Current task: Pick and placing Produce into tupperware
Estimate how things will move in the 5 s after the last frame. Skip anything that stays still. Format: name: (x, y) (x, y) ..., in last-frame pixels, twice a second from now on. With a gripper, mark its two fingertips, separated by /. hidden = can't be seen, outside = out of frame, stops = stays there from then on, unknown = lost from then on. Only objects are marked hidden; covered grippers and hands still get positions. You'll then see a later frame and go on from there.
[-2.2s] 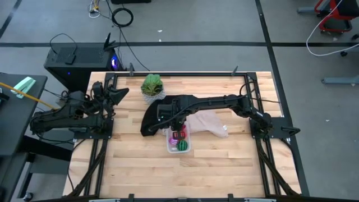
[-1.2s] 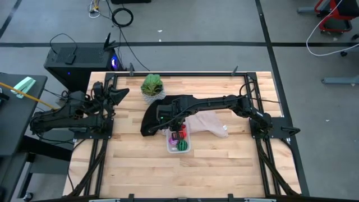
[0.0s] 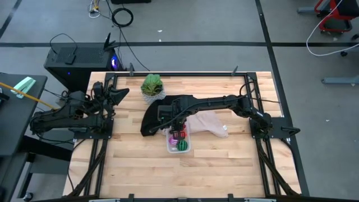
robot's right gripper: (175, 129)/(175, 125) (177, 114)/(177, 114) (215, 101)/(215, 101) (232, 110)/(232, 110) (234, 105)/(234, 105) (241, 95)/(241, 95) (240, 98)/(240, 98) (232, 101)/(232, 101) (231, 100)/(231, 100) (226, 107)/(226, 107) (223, 113)/(223, 113)

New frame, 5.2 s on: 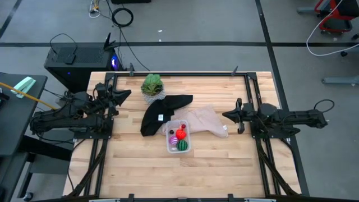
robot's left gripper: (131, 90)/(131, 91) (121, 82)/(122, 83) (89, 78)/(90, 78) (112, 87)/(112, 87) (116, 91)/(116, 91) (128, 98)/(128, 98) (139, 108)/(139, 108) stops

